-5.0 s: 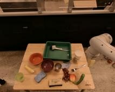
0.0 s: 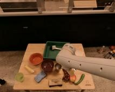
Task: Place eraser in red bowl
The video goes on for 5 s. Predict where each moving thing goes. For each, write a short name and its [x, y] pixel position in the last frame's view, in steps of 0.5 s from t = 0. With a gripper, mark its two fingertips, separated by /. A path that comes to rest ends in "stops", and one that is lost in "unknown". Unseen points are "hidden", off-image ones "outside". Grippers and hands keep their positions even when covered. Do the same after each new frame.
robot's right gripper: [72, 76]/[62, 64] [68, 76]/[57, 65] [64, 76]/[53, 66] [60, 75]/[50, 65] [58, 75]/[48, 66] [60, 81]/[52, 69] [61, 85]/[54, 72] [60, 88]/[54, 75] [58, 89]/[54, 75] [57, 90]/[54, 76] [57, 90]/[53, 77]

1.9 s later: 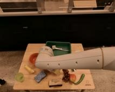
whiteboard eraser: [55, 83] [55, 83] [55, 83] [55, 83] [55, 83] [55, 83] [55, 83] [56, 83] [57, 82] [58, 82] [58, 81]
robot's right gripper: [59, 75]/[49, 66] [59, 79]/[51, 68] [61, 84]/[54, 72] [60, 88]/[54, 74] [58, 89]/[54, 75] [57, 90]/[54, 76] [57, 90]/[53, 77] [57, 90]/[53, 77] [57, 88]/[55, 80] [57, 84]/[56, 83] [58, 84]/[57, 83]

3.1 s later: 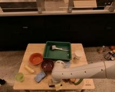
whiteboard eraser: [55, 83] [56, 82] [57, 82] [58, 82] [59, 81] [59, 81] [60, 80] [61, 80] [62, 80] [63, 79] [64, 79]
bunch of dark grapes: [66, 75] [66, 75] [67, 75] [67, 75] [68, 75] [68, 75] [69, 75] [69, 75] [70, 75] [70, 75] [70, 75]
red-yellow apple: [73, 78] [73, 78] [74, 78] [74, 78] [75, 77] [75, 77] [75, 77] [76, 77] [76, 77] [77, 77] [77, 77]
robot's right gripper: [57, 90]/[53, 77] [57, 90]/[53, 78] [57, 87]/[55, 81] [57, 84]/[57, 83] [58, 84]/[57, 82] [59, 84]/[58, 82] [60, 84]/[59, 80] [61, 81]/[60, 80] [62, 80]/[62, 79] [63, 80]/[63, 79] [64, 79]/[64, 78]

